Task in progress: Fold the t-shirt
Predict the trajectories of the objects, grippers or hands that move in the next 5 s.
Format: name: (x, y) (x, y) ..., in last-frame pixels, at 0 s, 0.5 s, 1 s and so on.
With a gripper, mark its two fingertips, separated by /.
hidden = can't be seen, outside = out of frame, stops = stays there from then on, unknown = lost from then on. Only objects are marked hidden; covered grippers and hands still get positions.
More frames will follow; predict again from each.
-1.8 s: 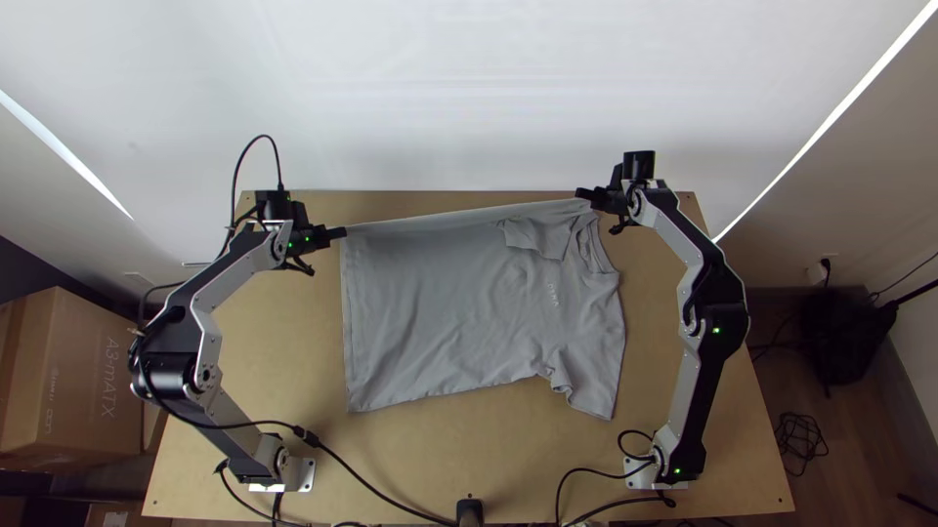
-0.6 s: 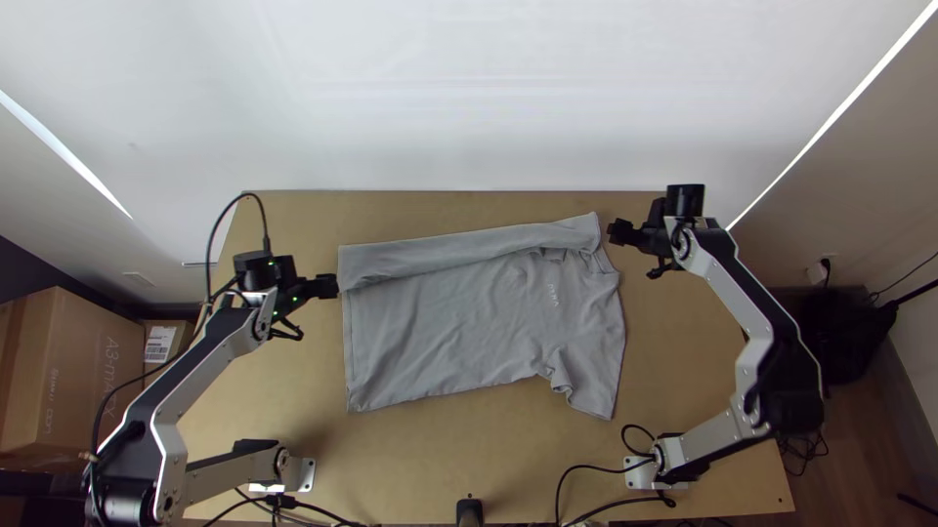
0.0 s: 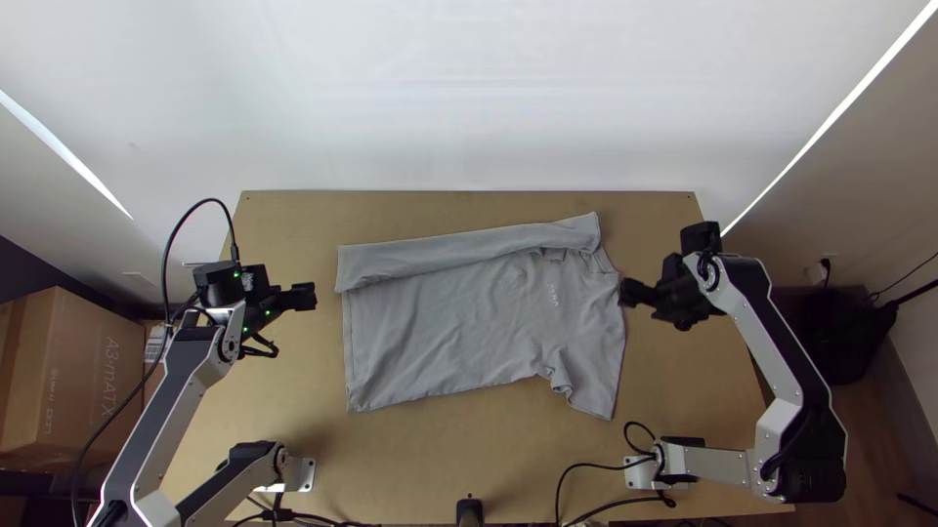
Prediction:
gray t-shirt: (482, 313) (482, 313) (482, 313) (482, 313) (482, 313) (483, 313) (484, 313) (487, 309) (488, 300) (486, 289) (478, 276)
robot's left gripper: (284, 289)/(323, 287) (282, 287)/(322, 286) (282, 286)/(322, 285) (308, 338)/(344, 357) (319, 386)/(349, 413) (336, 395)/(362, 423) (349, 396)/(374, 425) (328, 379)/(354, 405) (335, 355)/(364, 379) (341, 327)/(372, 346) (327, 302)/(360, 313)
robot's right gripper: (615, 300)/(653, 313) (608, 345)/(644, 357) (600, 348)/(635, 360) (598, 347)/(632, 358) (599, 346)/(634, 357) (600, 345)/(635, 356) (604, 345)/(638, 356) (626, 332)/(661, 344) (637, 314)/(637, 314) (610, 275)/(647, 280) (613, 245)/(613, 245)

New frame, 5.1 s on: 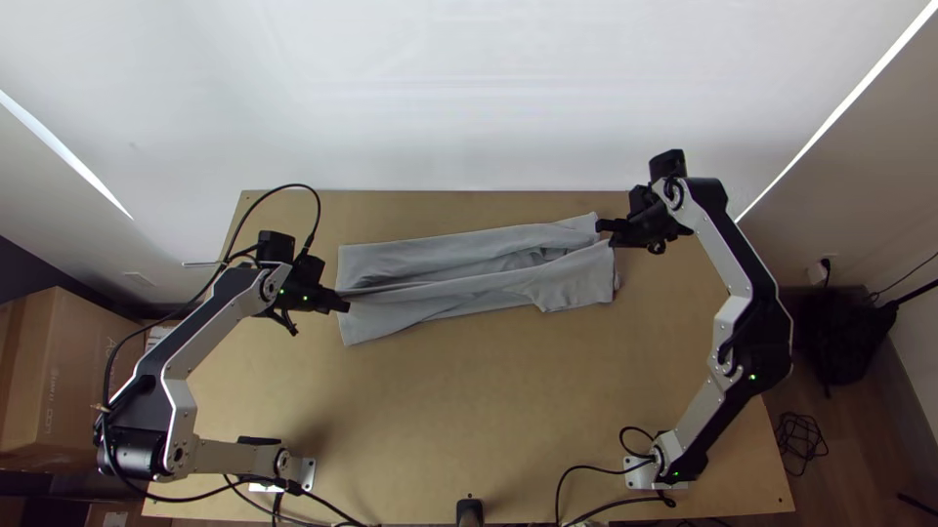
gray t-shirt: (476, 274) (475, 271) (473, 268) (472, 266) (472, 266) (472, 265) (472, 265) (472, 265) (479, 263) (431, 267) (378, 274)
robot's left gripper: (327, 300)/(359, 309) (328, 267)/(360, 275) (324, 259)/(355, 265) (322, 257)/(354, 262) (326, 265)/(357, 271) (325, 259)/(351, 259) (328, 277)/(352, 273) (341, 278)/(368, 277) (381, 273)/(409, 277) (332, 277)/(360, 273) (258, 292)/(285, 280)
robot's right gripper: (609, 243)/(609, 243) (581, 226)/(616, 232) (590, 228)/(590, 228) (585, 212)/(589, 213) (571, 203)/(604, 210) (592, 190)/(623, 204) (594, 179)/(613, 206) (604, 172)/(623, 199) stops

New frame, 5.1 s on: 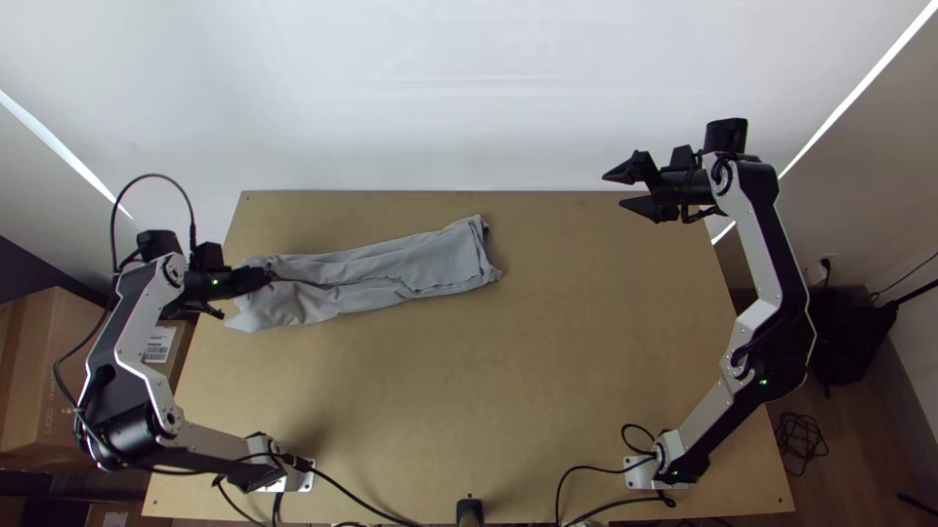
gray t-shirt: (368, 275) (400, 262) (424, 259) (429, 259) (443, 263) (453, 263) (453, 263) (453, 263) (453, 262) stops
robot's left gripper: (261, 286)/(289, 277) (337, 241)/(366, 239) (402, 242)/(434, 243) (432, 238)/(464, 238) (484, 244)/(516, 252) (433, 179)/(468, 184) (325, 138)/(367, 139) (256, 127)/(301, 124) (196, 134)/(244, 125) (188, 137)/(237, 127) (188, 137)/(237, 127)
robot's right gripper: (598, 173)/(618, 201) (600, 178)/(620, 206) (593, 192)/(614, 218) (587, 202)/(609, 227) (569, 232)/(594, 252) (522, 236)/(551, 248) (504, 237)/(532, 248) (500, 236)/(527, 246) (485, 230)/(512, 238) (478, 189)/(505, 199) (480, 203)/(505, 214)

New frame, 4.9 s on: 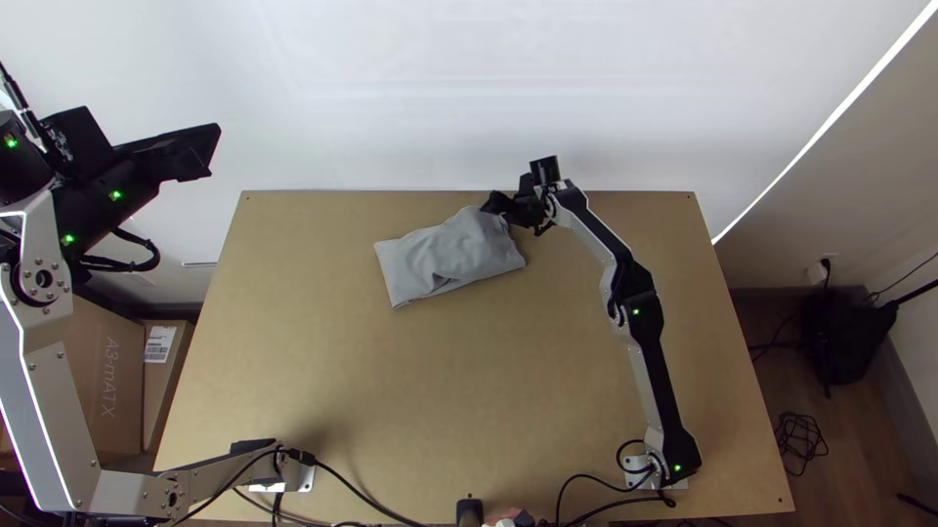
gray t-shirt: (450, 256) (450, 256) (450, 256) (451, 259) (509, 248) (610, 237) (660, 244) stops
robot's left gripper: (188, 137)/(237, 127) (188, 137)/(237, 127) (188, 137)/(237, 127) (187, 138)/(236, 128) (187, 138)/(236, 128) (187, 138)/(236, 128) (187, 141)/(237, 134) (126, 144)/(180, 132) (83, 240)/(154, 234) (166, 299)/(225, 295) (229, 306)/(276, 306)
robot's right gripper: (477, 205)/(502, 216) (490, 212)/(514, 226) (470, 233)/(494, 244) (451, 250)/(475, 259) (523, 231)/(545, 245) (648, 226)/(666, 251) (727, 219)/(753, 247) (816, 154)/(855, 185) outside (834, 291)/(904, 319) (739, 299)/(788, 317)

